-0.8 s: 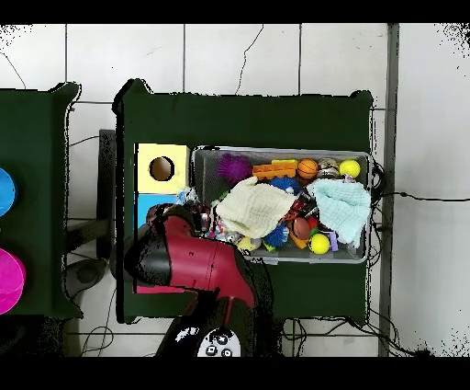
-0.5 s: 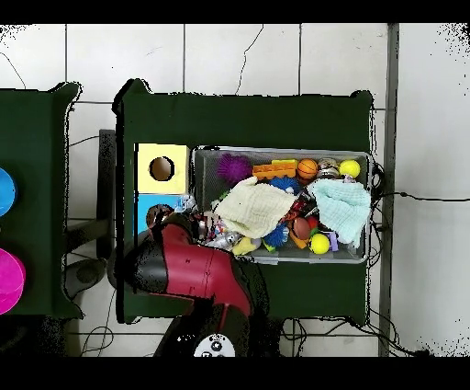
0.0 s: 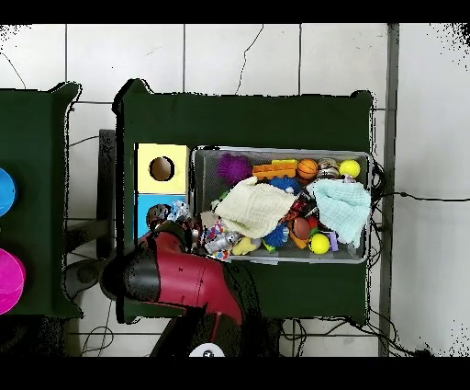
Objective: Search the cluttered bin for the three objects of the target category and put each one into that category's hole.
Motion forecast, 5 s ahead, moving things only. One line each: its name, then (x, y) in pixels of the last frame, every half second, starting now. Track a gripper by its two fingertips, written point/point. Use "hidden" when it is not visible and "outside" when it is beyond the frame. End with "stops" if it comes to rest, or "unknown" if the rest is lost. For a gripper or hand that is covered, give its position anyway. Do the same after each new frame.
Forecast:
blue and white patterned toy: (179, 212) (173, 216) (169, 220) (168, 221) (166, 220) (164, 219) (163, 218) (162, 218) hidden hidden hidden
gripper: (191, 217)/(191, 217) (186, 222)/(186, 222) (180, 232)/(180, 232) (181, 231)/(181, 231) (176, 227)/(176, 227) (173, 224)/(173, 224) (172, 223)/(172, 223) (173, 223)/(173, 223) (168, 222)/(182, 225) (171, 224)/(185, 227) (169, 215)/(185, 219)

